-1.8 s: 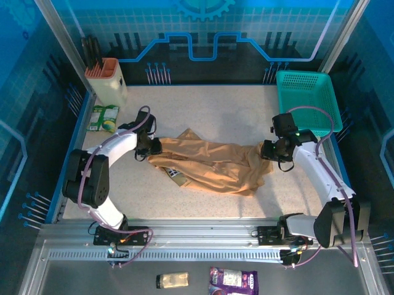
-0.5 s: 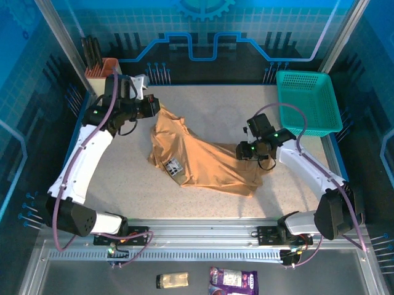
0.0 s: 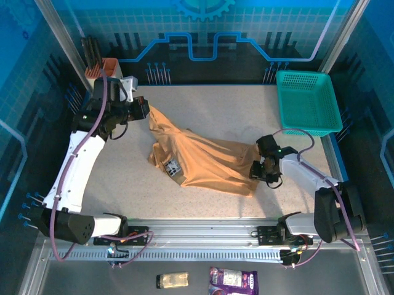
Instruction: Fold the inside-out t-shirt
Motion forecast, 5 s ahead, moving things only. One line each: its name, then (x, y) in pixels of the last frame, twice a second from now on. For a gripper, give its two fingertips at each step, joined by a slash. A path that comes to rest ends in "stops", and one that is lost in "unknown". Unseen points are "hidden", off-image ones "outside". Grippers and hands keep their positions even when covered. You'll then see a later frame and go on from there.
orange t-shirt: (204, 159) (204, 160) (204, 154) (202, 100) (193, 105) (184, 110) (186, 121) (208, 124) (237, 60) (230, 81) (213, 125)
robot's left gripper: (147, 106)/(148, 106) (146, 114)/(146, 114) (138, 109)/(138, 109) (85, 50)/(85, 50) (100, 60)/(100, 60) (69, 37)/(69, 37) (51, 48)/(51, 48) (112, 44)/(112, 44) outside (149, 59)/(149, 59) (170, 92)/(174, 88)
robot's right gripper: (253, 177)/(261, 179) (253, 175)/(255, 176) (264, 134)/(264, 134) (309, 77)/(309, 77) (365, 63)/(366, 63) (317, 80)/(317, 80) (339, 86)/(340, 87) (300, 85)/(300, 85) (346, 42)/(346, 42) (248, 119)/(249, 119) (153, 167)/(158, 164)

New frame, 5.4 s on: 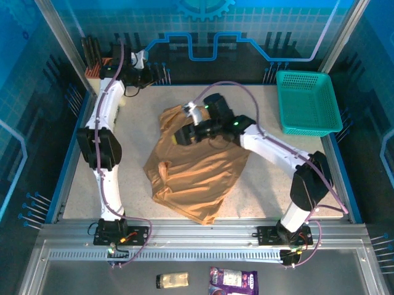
orange t-shirt: (199, 160) (199, 160) (199, 156) (197, 146) (195, 135) (195, 133) (195, 132) (195, 132) (195, 131) (198, 128) (204, 124)
robot's left gripper: (155, 81)/(164, 76) (163, 117)/(175, 115) (180, 173)/(191, 171) (169, 141)/(177, 137) (174, 113)/(182, 110) (166, 143)/(176, 140) (146, 174)/(154, 171) (144, 170)/(150, 168) (146, 169)/(150, 167) (136, 134)/(136, 134) (77, 74)/(78, 74)
robot's right gripper: (172, 140)/(180, 136) (216, 126)/(226, 125) (240, 128)/(249, 129) (243, 165)/(253, 166) (240, 159)/(248, 161) (247, 157)/(253, 158) (256, 157)/(256, 157) (260, 161)/(260, 161) (262, 160)/(262, 160) (280, 132)/(280, 132) (360, 89)/(360, 89)

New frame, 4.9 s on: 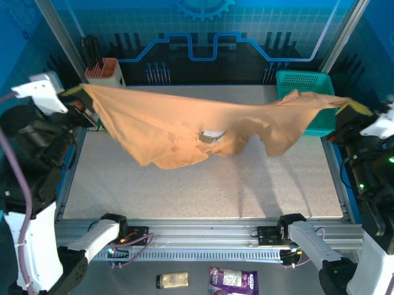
orange t-shirt: (203, 122) (208, 134) (208, 76) (204, 88) (205, 132) (203, 146) stops
robot's left gripper: (86, 88)/(86, 88) (116, 64)/(117, 64) (111, 13)/(111, 12) (123, 80)/(123, 80) (139, 168)/(139, 168) (128, 176)/(132, 171) (137, 167)/(143, 162) (142, 185)/(149, 178) (139, 180)/(147, 173) (139, 175)/(147, 168) (139, 174)/(147, 167)
robot's right gripper: (347, 100)/(347, 100) (325, 49)/(326, 49) (323, 9)/(323, 9) (300, 88)/(300, 88) (269, 175)/(270, 176) (265, 196)/(269, 200) (253, 189)/(262, 194) (242, 191)/(249, 191) (243, 191)/(248, 191) (238, 199)/(239, 199) (225, 203)/(232, 204)

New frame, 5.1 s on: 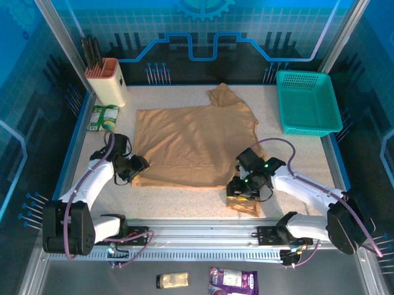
orange t-shirt: (204, 147) (204, 147) (205, 148) (206, 149) (206, 149) (206, 149) (205, 149) (205, 150) (206, 151) (209, 154) (209, 154)
robot's left gripper: (138, 174)/(146, 168) (138, 176)/(147, 170) (144, 170)/(149, 167) (135, 178)/(143, 173) (138, 179)/(143, 175) (137, 179)/(137, 178) (132, 193)/(133, 190) (137, 188)/(140, 182) (146, 185)/(150, 178) (139, 190)/(144, 182) (145, 151)/(149, 148)
robot's right gripper: (229, 196)/(237, 197) (242, 181)/(254, 189) (250, 174)/(263, 182) (248, 172)/(261, 178) (249, 172)/(262, 178) (250, 171)/(263, 177) (250, 169)/(262, 175) (247, 168)/(260, 176) (250, 175)/(263, 184) (256, 181)/(269, 193) (251, 147)/(264, 153)

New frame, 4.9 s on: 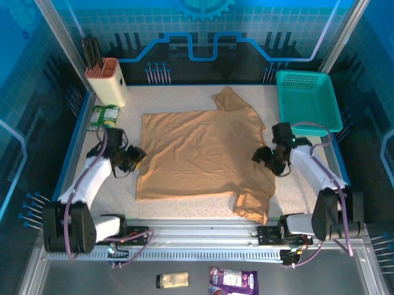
orange t-shirt: (209, 154) (209, 154) (209, 154) (208, 148) stops
robot's left gripper: (140, 163)/(145, 158) (155, 118)/(155, 118) (154, 118)/(155, 118) (153, 110)/(153, 110) (152, 108)/(154, 106) (160, 111)/(162, 109) (158, 150)/(161, 147) (152, 153)/(155, 151) (149, 167)/(152, 165) (146, 170)/(149, 168) (142, 166)/(145, 163)
robot's right gripper: (255, 162)/(268, 169) (241, 118)/(250, 122) (240, 111)/(248, 116) (243, 106)/(250, 112) (243, 106)/(249, 112) (248, 106)/(255, 111) (250, 117)/(259, 121) (247, 120)/(258, 121) (249, 146)/(260, 148) (255, 150)/(267, 153) (257, 150)/(269, 154)

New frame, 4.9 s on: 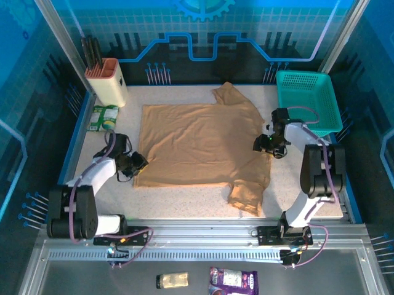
robot's left gripper: (144, 167)/(146, 165) (138, 174)/(140, 171) (138, 178)/(141, 175) (138, 181)/(141, 177) (133, 187)/(137, 183) (131, 187)/(135, 183) (135, 188)/(135, 187) (132, 182)/(132, 181) (131, 180)/(131, 180) (132, 165)/(132, 165) (135, 156)/(135, 156)
robot's right gripper: (256, 151)/(268, 154) (253, 180)/(264, 186) (256, 211)/(261, 215) (257, 214)/(258, 215) (257, 211)/(257, 211) (258, 210)/(258, 211) (259, 211)/(260, 211) (267, 206)/(267, 206) (270, 190)/(271, 191) (262, 156)/(262, 156) (259, 133)/(259, 133)

